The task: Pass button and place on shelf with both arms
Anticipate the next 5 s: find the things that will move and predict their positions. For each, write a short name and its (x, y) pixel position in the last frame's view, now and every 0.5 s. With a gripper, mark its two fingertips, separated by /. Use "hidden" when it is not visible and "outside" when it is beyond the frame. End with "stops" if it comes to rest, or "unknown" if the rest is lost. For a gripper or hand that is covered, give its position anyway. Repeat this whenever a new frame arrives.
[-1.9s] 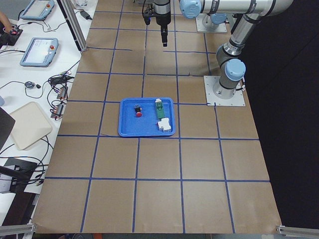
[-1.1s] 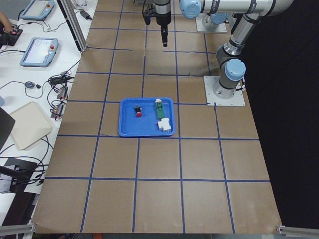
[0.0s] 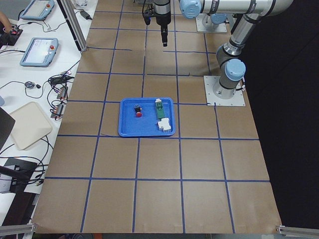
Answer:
robot's left gripper: (165, 47)/(165, 37) (162, 49)/(161, 39) (156, 58)/(151, 48) (150, 75)/(138, 67) (144, 88)/(129, 84) (141, 99)/(126, 97) (141, 103)/(127, 103) (142, 108)/(128, 109) (144, 111)/(130, 112) (146, 112)/(133, 114) (149, 113)/(137, 115)

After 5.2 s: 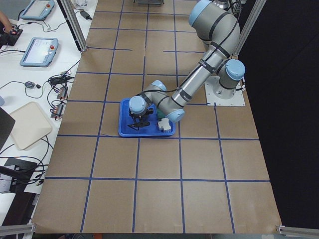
red and black push button: hidden hidden hidden (136, 65) (141, 44) hidden hidden hidden hidden hidden hidden
robot's left gripper: (148, 113)/(138, 115) (145, 114)/(139, 115) (141, 110)/(135, 110) (135, 80)/(129, 78) (140, 48)/(134, 46) (147, 26)/(142, 24) (152, 18)/(146, 16) (154, 13)/(149, 12) (155, 10)/(150, 9) stops
robot's right gripper: outside outside outside outside outside outside outside outside outside outside (159, 1)/(146, 0)

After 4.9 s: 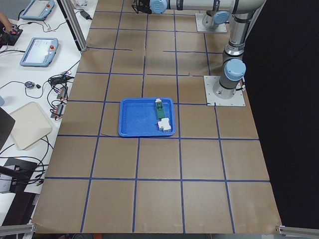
robot's left gripper: (156, 10)/(150, 8) (156, 9)/(150, 7) (156, 8)/(151, 7) (156, 8)/(151, 6) (158, 11)/(147, 6) (148, 39)/(138, 31) (147, 49)/(141, 40) (152, 47)/(148, 38) (153, 48)/(153, 38) (156, 51)/(156, 41) (159, 50)/(159, 40)
robot's right gripper: (159, 0)/outside (160, 2)/(147, 2) (156, 3)/(150, 3) (156, 3)/(150, 2) (156, 3)/(150, 2) outside outside outside outside outside outside

